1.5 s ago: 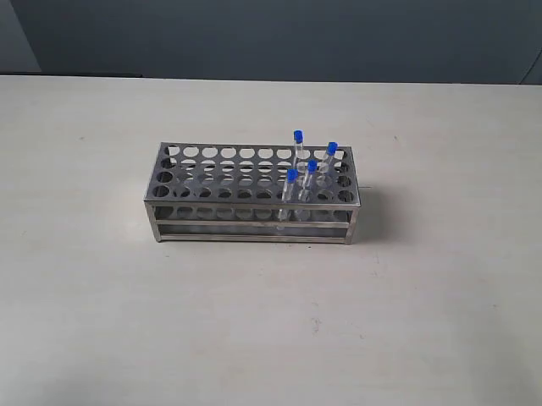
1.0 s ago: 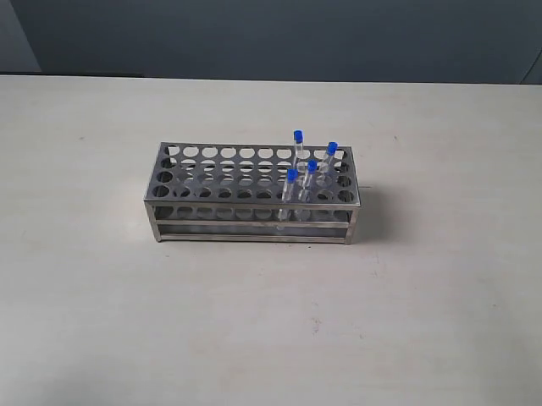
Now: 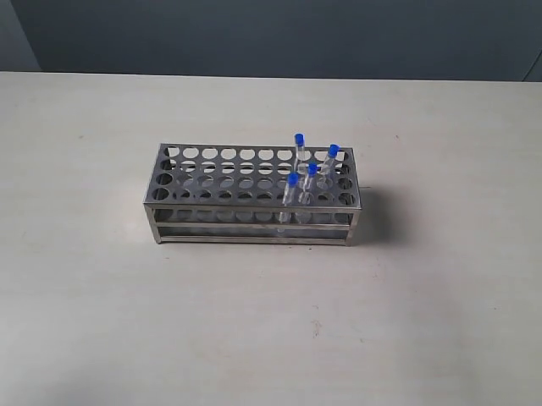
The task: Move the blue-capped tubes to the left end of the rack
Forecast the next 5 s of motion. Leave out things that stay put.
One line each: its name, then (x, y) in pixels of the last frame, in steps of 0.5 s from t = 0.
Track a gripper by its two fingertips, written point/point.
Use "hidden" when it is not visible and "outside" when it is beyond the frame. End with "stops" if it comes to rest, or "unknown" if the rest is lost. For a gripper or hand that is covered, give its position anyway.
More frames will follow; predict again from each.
blue-capped clear tube: (326, 174) (326, 174) (326, 174) (326, 174) (326, 174) (336, 122) (262, 46) (176, 92) (167, 140) (167, 142) (173, 166)
robot's right gripper: outside (345, 86)/(368, 78) (322, 123)/(341, 111) (317, 152)/(335, 138) (320, 150)/(328, 145) (326, 119)/(333, 113) (254, 7)/outside (160, 59)/(168, 51) (148, 109)/(154, 101) (148, 112)/(155, 104) (155, 147)/(166, 134)

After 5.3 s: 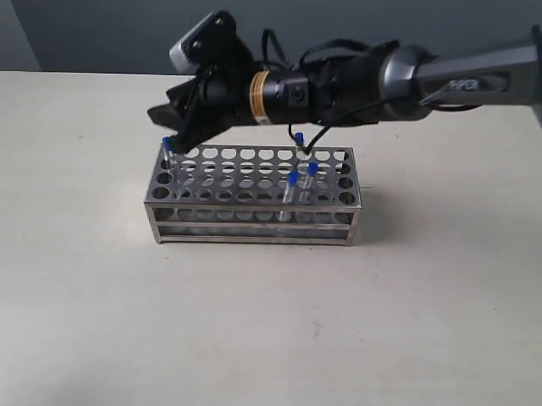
blue-capped clear tube: (299, 163) (299, 163) (299, 163) (301, 160) (251, 126) (188, 84) (178, 106) (167, 129) (168, 142) (171, 152) (174, 162)
robot's right gripper: (151, 119)/(170, 99) (271, 69)/(292, 57) (280, 119)/(299, 105) (290, 146)/(297, 142) (267, 69)/(274, 63) (167, 70)/(174, 63) (155, 95)/(161, 88) (141, 116)/(147, 108) (143, 132)/(158, 115) (153, 52)/(175, 34) (292, 117)/(314, 101)

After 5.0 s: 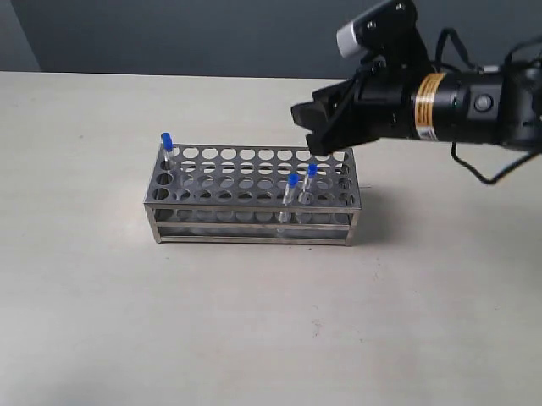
blue-capped clear tube: (307, 192) (307, 174) (307, 156) (307, 138) (216, 118) (162, 143) (163, 163) (169, 181) (171, 188) stops
robot's right gripper: (292, 117)/(314, 101) (297, 156)/(319, 143) (302, 172)/(312, 166) (301, 115)/(309, 109) (196, 86)/(205, 78) (137, 125)/(145, 116) (145, 146)/(152, 137) (148, 139)/(165, 122) (267, 102)/(288, 89) (285, 152)/(306, 139) (267, 182)/(298, 162)

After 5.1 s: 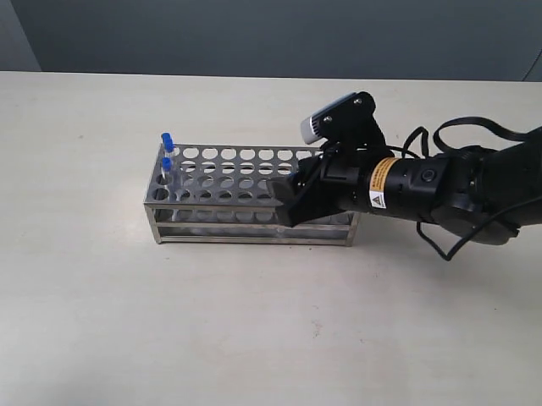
blue-capped clear tube: (287, 202) (286, 196) (225, 176) (163, 156) (150, 159) (150, 162) (158, 178) (165, 195) (168, 201) stops
robot's right gripper: (269, 186)/(300, 165) (278, 178)/(286, 173) (192, 102)/(202, 94) (143, 136)/(152, 128) (128, 137)/(137, 129) (128, 143)/(137, 134) (138, 153)/(146, 144) (137, 162)/(155, 143) (224, 30)/(224, 30) (459, 59)/(460, 59) (483, 105)/(484, 105)

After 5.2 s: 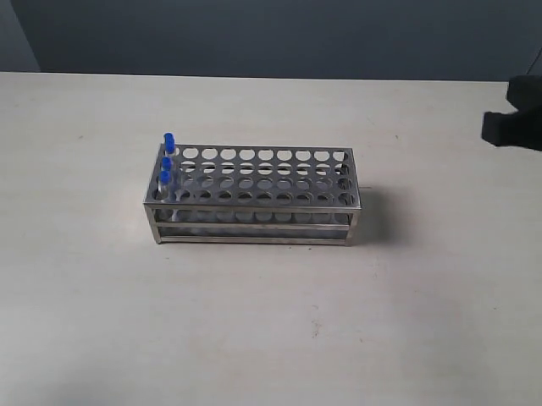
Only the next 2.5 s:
robot's right gripper: (525, 85)/(525, 84) outside outside stops

